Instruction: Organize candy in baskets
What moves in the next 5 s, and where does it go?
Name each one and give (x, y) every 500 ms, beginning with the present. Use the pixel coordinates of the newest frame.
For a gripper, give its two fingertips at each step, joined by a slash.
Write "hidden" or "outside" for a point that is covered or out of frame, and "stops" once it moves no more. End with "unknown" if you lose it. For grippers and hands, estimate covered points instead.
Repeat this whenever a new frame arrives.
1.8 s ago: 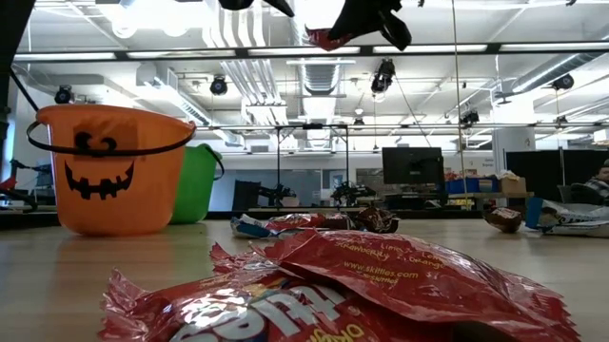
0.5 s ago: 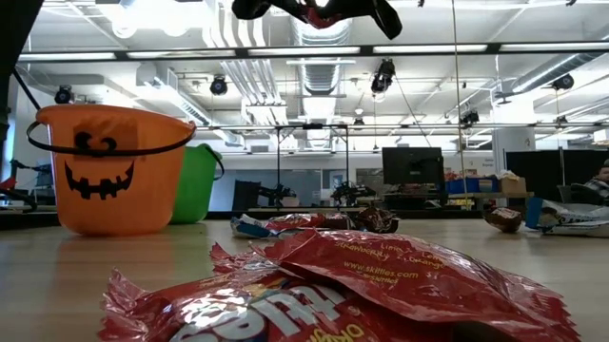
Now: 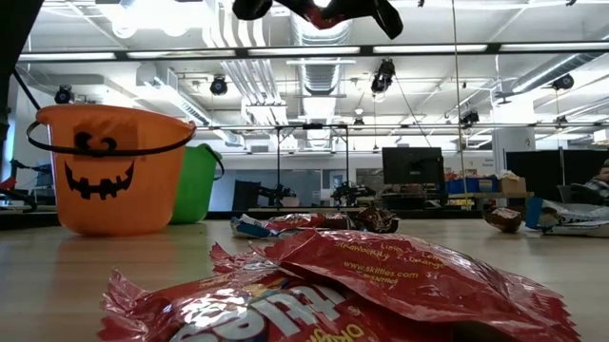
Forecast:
red candy packet: (321, 17) (322, 17) (285, 16) (255, 14) hidden hidden hidden hidden hidden hidden hidden
robot's left gripper: (311, 17)/(311, 17) (311, 16)/(311, 16) (304, 16)/(304, 16) outside outside outside outside outside outside outside outside
robot's right gripper: (320, 23)/(320, 23) (320, 21)/(327, 31) (326, 27)/(338, 44) (351, 51)/(365, 65) (371, 65)/(384, 76) (383, 71)/(396, 81) (380, 70)/(395, 81) (380, 70)/(395, 81) (379, 76)/(392, 85) (354, 93)/(370, 100) (350, 114)/(362, 117)

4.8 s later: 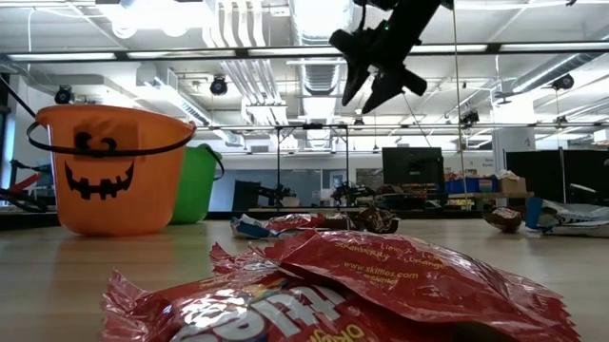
robot's right gripper: (345, 107)/(361, 114) (353, 121)/(361, 122) (351, 147)/(362, 150) (330, 171)/(346, 179) (335, 176)/(337, 178) (340, 184)/(340, 184) (342, 209)/(344, 207) (330, 208)/(331, 206) (332, 215)/(334, 215) (330, 217)/(332, 217) (333, 227)/(333, 227)

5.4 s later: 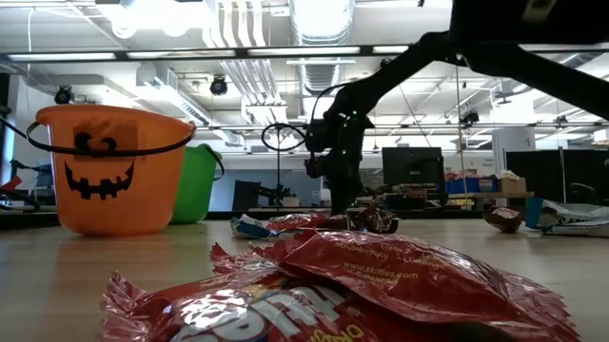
silver wrapped candy bar: hidden (302, 152) (277, 140) (228, 100) (193, 64) (155, 49) (141, 76) hidden hidden hidden hidden
robot's right gripper: (336, 220)/(337, 220) (324, 175)/(324, 175) (295, 150)/(296, 150) (236, 114)/(237, 115) (202, 76)/(203, 78) (167, 66)/(168, 68) (148, 85)/(150, 89) (143, 78)/(157, 95) (178, 109)/(191, 119) (268, 159)/(280, 161) (293, 196)/(305, 196)

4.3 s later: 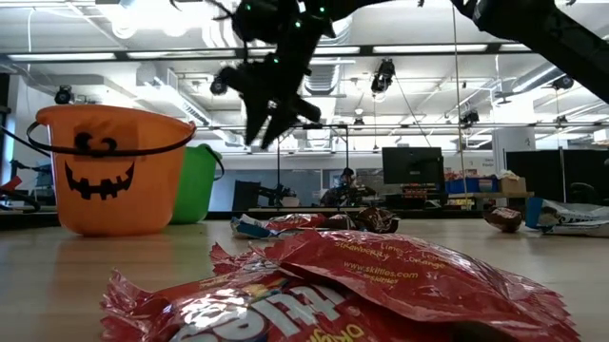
brown wrapped candy bar: hidden hidden hidden hidden hidden hidden hidden (293, 137) (275, 114) (274, 113) (262, 104)
robot's right gripper: (252, 145)/(264, 147) (283, 189)/(295, 190) (302, 201)/(314, 200) (309, 216)/(321, 215) (314, 231)/(326, 229) (320, 232)/(321, 232) (319, 217)/(319, 217) (301, 153)/(301, 153) (274, 119)/(274, 120) (277, 122)/(278, 122) (268, 118)/(268, 119)

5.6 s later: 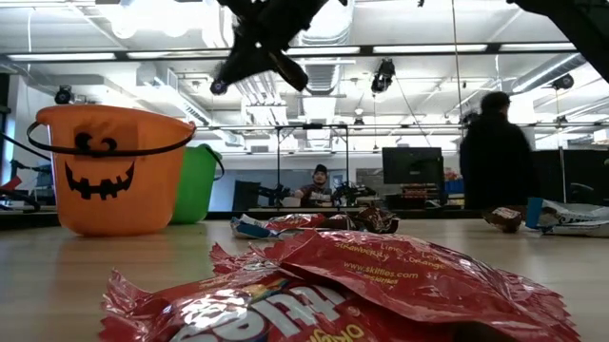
brown wrapped candy bar: (220, 73) (190, 88) (161, 84) (159, 97) hidden hidden hidden hidden hidden hidden hidden
robot's right gripper: (222, 81)/(223, 81) (184, 96)/(185, 96) (157, 85)/(158, 86) (149, 75)/(165, 94) (211, 116)/(227, 127) (260, 155)/(274, 160) (273, 197)/(286, 201) (284, 203)/(298, 206) (281, 209)/(294, 213) (282, 215)/(295, 219) (280, 221)/(292, 225)

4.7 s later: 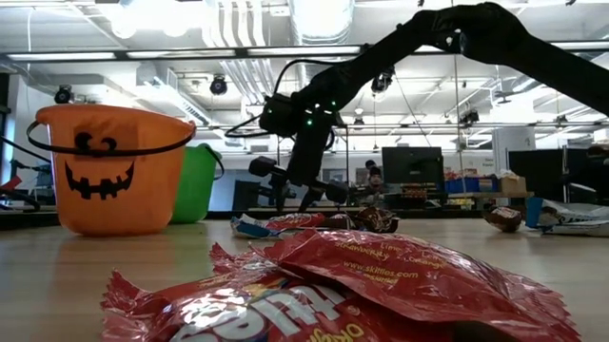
robot's right gripper: (281, 220)/(294, 225) (283, 224)/(290, 226) (297, 233)/(297, 233) (288, 223)/(288, 223) (284, 217)/(284, 217) (288, 223)/(288, 223) (284, 220)/(286, 221) (277, 218)/(292, 222) (269, 227)/(292, 232) (278, 232)/(298, 237) (301, 251)/(310, 253)

